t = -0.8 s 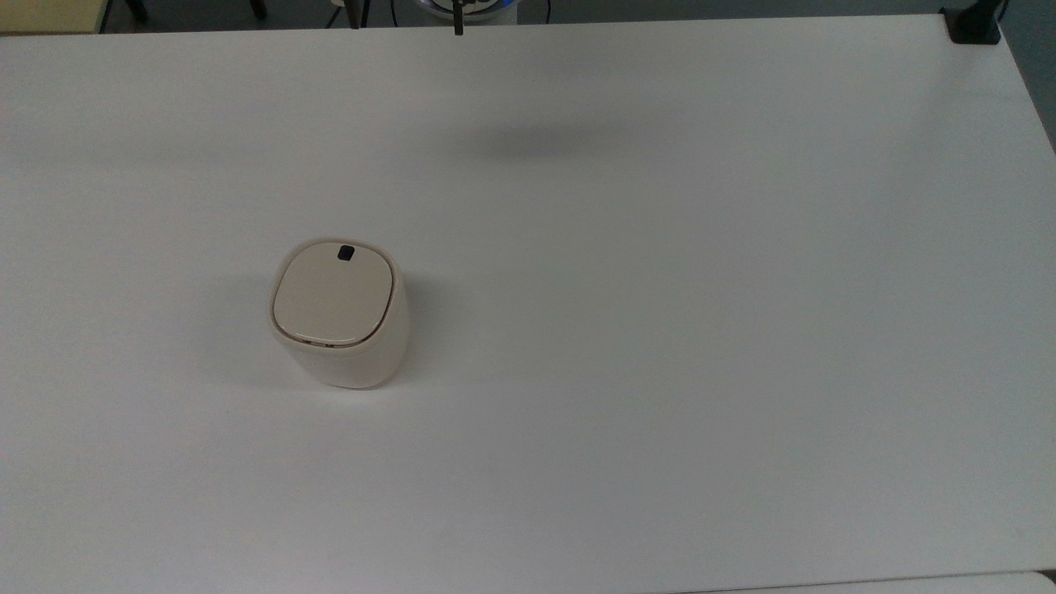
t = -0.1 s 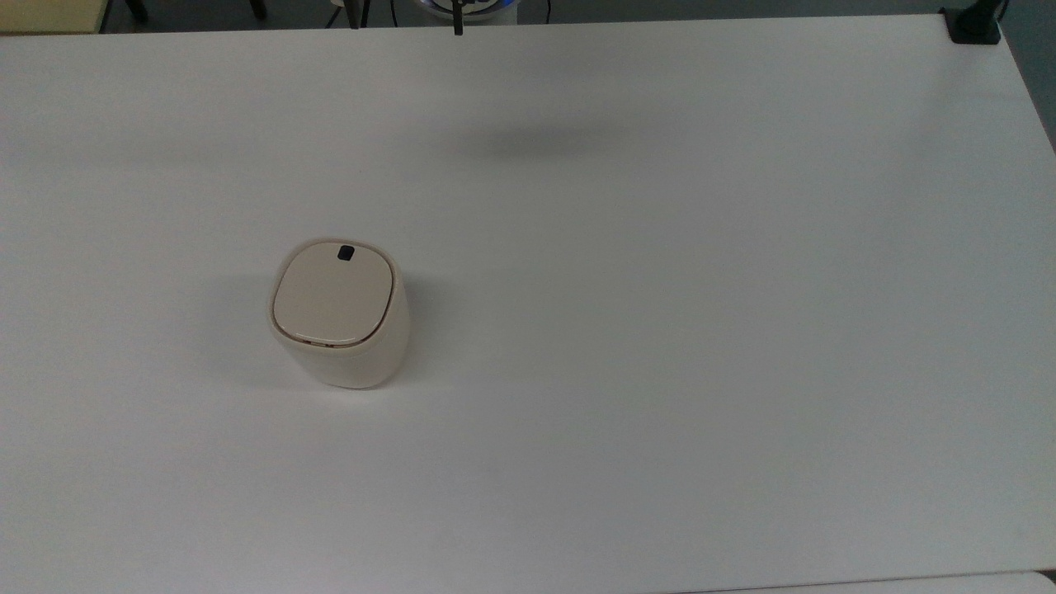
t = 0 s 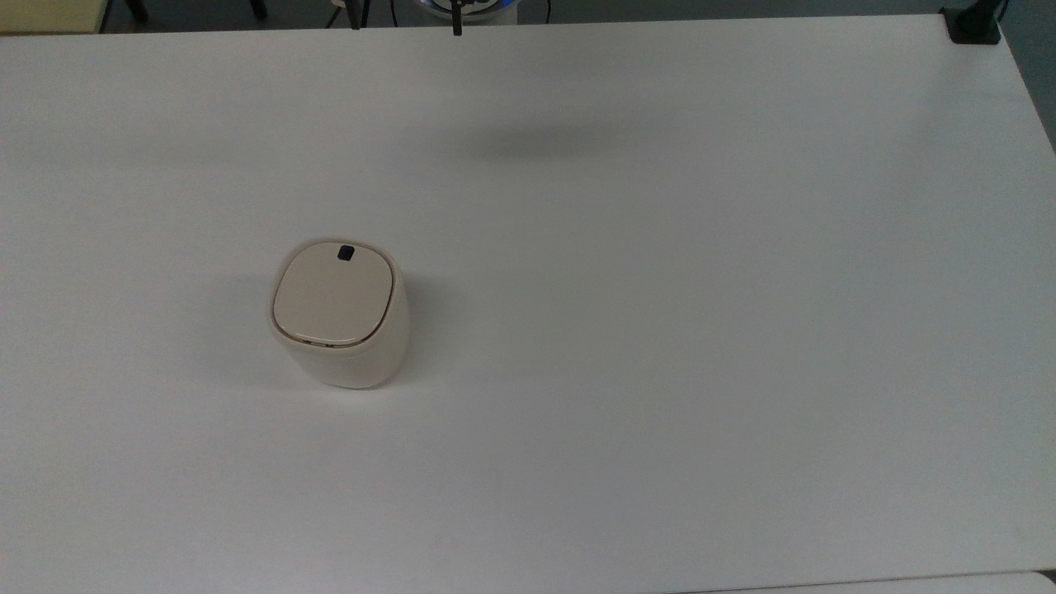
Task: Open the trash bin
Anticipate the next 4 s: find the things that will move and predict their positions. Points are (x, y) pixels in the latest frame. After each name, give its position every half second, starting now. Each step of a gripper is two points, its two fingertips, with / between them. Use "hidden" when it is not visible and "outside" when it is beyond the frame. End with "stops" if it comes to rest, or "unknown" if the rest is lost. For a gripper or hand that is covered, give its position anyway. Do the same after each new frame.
beige trash bin lid: (333, 294) (333, 294) (333, 294) (333, 294) (333, 294) (333, 294) (332, 293) (322, 295) (307, 310)
gripper: (362, 27)/(453, 32) (391, 39)/(428, 41) (392, 92)/(393, 92) (365, 191)/(365, 191) (351, 244)/(352, 244) (350, 265)/(351, 265) (350, 266)/(351, 266) (339, 236)/(341, 236) (410, 142)/(411, 142)

